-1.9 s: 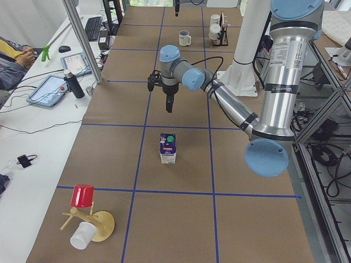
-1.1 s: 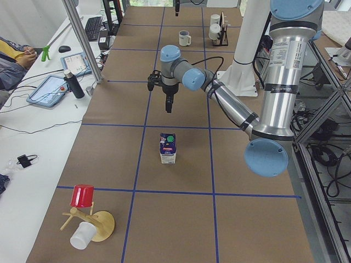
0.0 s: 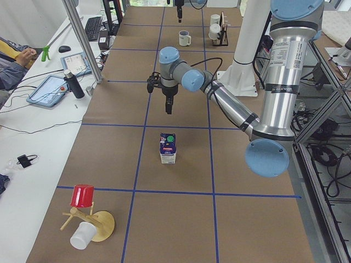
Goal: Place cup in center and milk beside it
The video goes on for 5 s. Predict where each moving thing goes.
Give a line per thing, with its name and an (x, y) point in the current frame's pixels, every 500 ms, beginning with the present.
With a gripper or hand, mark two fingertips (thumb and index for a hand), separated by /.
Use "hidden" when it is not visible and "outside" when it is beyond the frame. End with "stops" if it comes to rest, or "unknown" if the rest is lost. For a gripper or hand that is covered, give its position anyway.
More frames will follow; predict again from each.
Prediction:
white mug: (185, 38) (185, 38) (185, 38) (183, 39) (177, 43) (170, 46) (160, 59) (149, 73) (147, 76) stops
robot's left gripper: (170, 113)/(172, 100) (169, 114)/(171, 101) (169, 114)/(171, 101) (169, 114)/(171, 101) (169, 113)/(171, 100) (168, 112)/(170, 99) (165, 112)/(166, 99) (164, 113)/(165, 99) (165, 123)/(167, 109) (162, 141)/(164, 126) (159, 149)/(160, 134)
robot's right gripper: (181, 21)/(179, 16) (182, 28)/(181, 22) (184, 31)/(183, 26) (184, 32)/(184, 29) (181, 30)/(181, 29) (169, 40)/(169, 40) (154, 61)/(154, 61) (149, 68)/(149, 68) (147, 68)/(148, 64) (153, 56)/(155, 51) (157, 52)/(159, 48)

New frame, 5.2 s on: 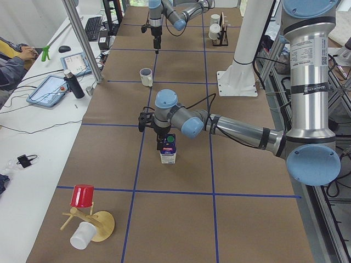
blue and white milk carton: (168, 148) (168, 148) (167, 147) (161, 127) (154, 107) (147, 89) (146, 85) (144, 81) stops
seated person's hand: (32, 50)/(37, 54) (32, 50)/(37, 53) (31, 49)/(37, 53) (29, 49)/(35, 52) (27, 48)/(32, 51) (25, 47)/(30, 51) (24, 49)/(30, 52) (24, 50)/(30, 52) (27, 51)/(33, 53) stops
robot's left gripper: (159, 148)/(160, 133) (163, 147)/(164, 133) (166, 151)/(166, 139) (164, 143)/(164, 135) (148, 102)/(148, 96) (143, 80)/(143, 75) (140, 74)/(140, 70) (139, 75)/(140, 68) (146, 73)/(147, 63) (156, 93)/(158, 81) (162, 119)/(167, 106)
robot's right gripper: (157, 52)/(159, 48) (158, 52)/(160, 47) (158, 52)/(160, 48) (157, 46)/(160, 42) (172, 28)/(172, 23) (179, 22)/(179, 16) (180, 21)/(179, 15) (180, 21)/(179, 15) (179, 21)/(179, 15) (178, 14)/(178, 9) (176, 8)/(175, 2)

